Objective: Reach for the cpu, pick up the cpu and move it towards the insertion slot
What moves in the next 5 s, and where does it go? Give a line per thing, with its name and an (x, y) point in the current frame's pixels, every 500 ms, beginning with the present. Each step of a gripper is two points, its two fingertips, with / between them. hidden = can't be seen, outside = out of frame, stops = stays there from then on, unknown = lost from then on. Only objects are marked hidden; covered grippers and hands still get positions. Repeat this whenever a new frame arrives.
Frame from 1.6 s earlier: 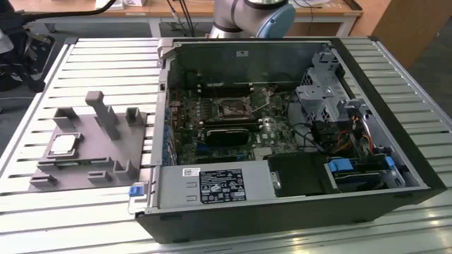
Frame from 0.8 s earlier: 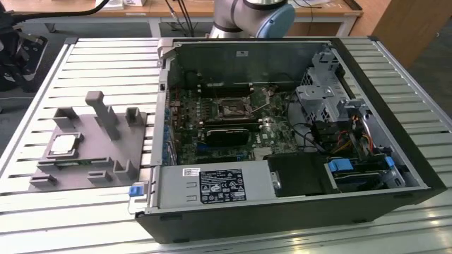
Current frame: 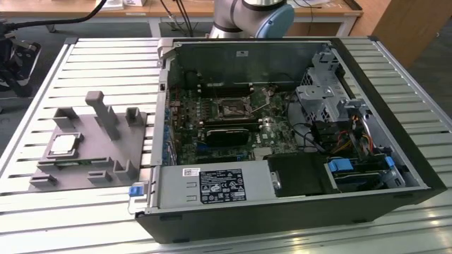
gripper: (30, 94)/(29, 94) (32, 99)/(32, 99) (36, 102)/(34, 102) (46, 105)/(29, 106) (54, 108)/(25, 109) (59, 111)/(21, 112) (61, 114)/(24, 116) (63, 117)/(27, 119) (65, 121)/(29, 123) (67, 123)/(31, 125) (68, 126)/(34, 128)

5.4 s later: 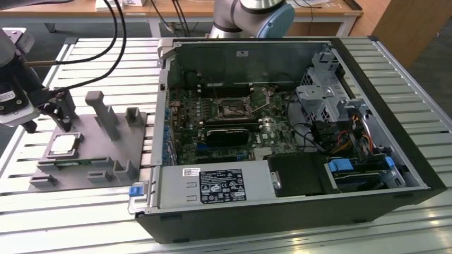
gripper: (70, 129)/(35, 130) (71, 132)/(37, 132) (72, 134)/(39, 134) (73, 137)/(41, 137) (75, 139)/(43, 139) (76, 141)/(45, 141) (78, 143)/(44, 143) (80, 144)/(47, 145) (82, 144)/(49, 145) (82, 145)/(50, 145) (81, 145)/(53, 145)

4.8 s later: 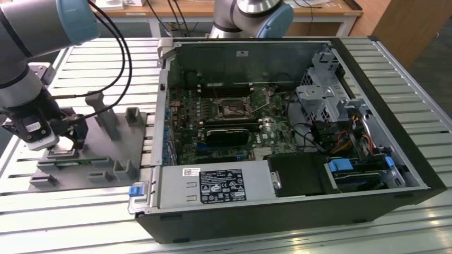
square silver CPU: (64, 144) (62, 142) (61, 140) (55, 134) (49, 127) (42, 121) (36, 114) (28, 106) (20, 97) (12, 87) (4, 77)
gripper: (82, 145)/(50, 145) (78, 145)/(56, 145) (75, 141)/(53, 141) (71, 135)/(48, 136) (66, 130)/(42, 130) (61, 123)/(36, 123) (56, 116)/(29, 116) (50, 109)/(22, 109) (43, 101)/(14, 100) (37, 92)/(6, 91) (29, 82)/outside

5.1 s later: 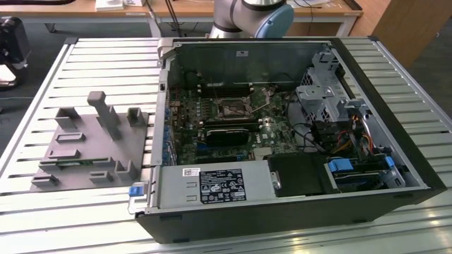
square silver CPU: (3, 75) (1, 68) (5, 64) (14, 63) (28, 63) (41, 63) (53, 62) (66, 62) (79, 63) (92, 64) (105, 65)
gripper: (27, 80)/outside (21, 71)/outside (28, 69)/outside (42, 69)/(9, 68) (56, 69)/(23, 68) (68, 69)/(36, 68) (81, 69)/(49, 68) (94, 69)/(62, 68) (106, 70)/(75, 69) (119, 71)/(89, 70) (131, 73)/(102, 72)

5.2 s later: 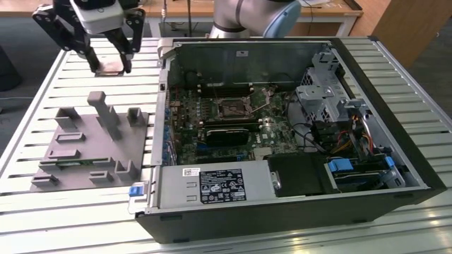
square silver CPU: (110, 66) (122, 66) (134, 67) (145, 67) (157, 68) (164, 68) (169, 68) (174, 68) (179, 68) (186, 69) (196, 69)
gripper: (136, 73)/(107, 72) (149, 75)/(120, 74) (162, 76)/(134, 75) (175, 77)/(148, 76) (183, 76)/(156, 75) (188, 75)/(162, 73) (196, 74)/(171, 72) (199, 75)/(174, 73) (201, 76)/(177, 75) (209, 76)/(184, 75) (218, 77)/(194, 76)

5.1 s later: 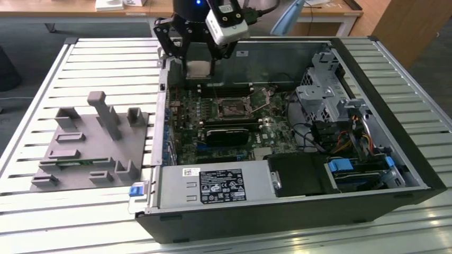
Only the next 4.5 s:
square silver CPU: (198, 69) (206, 69) (213, 68) (218, 67) (223, 65) (227, 63) (232, 62) (237, 61) (242, 60) (246, 59)
gripper: (220, 77)/(196, 76) (227, 77)/(204, 75) (235, 77)/(213, 75) (244, 77)/(222, 76) (249, 75)/(227, 74) (251, 71)/(228, 70) (251, 68)/(229, 67) (256, 67)/(234, 65) (261, 66)/(239, 65) (266, 65)/(245, 64)

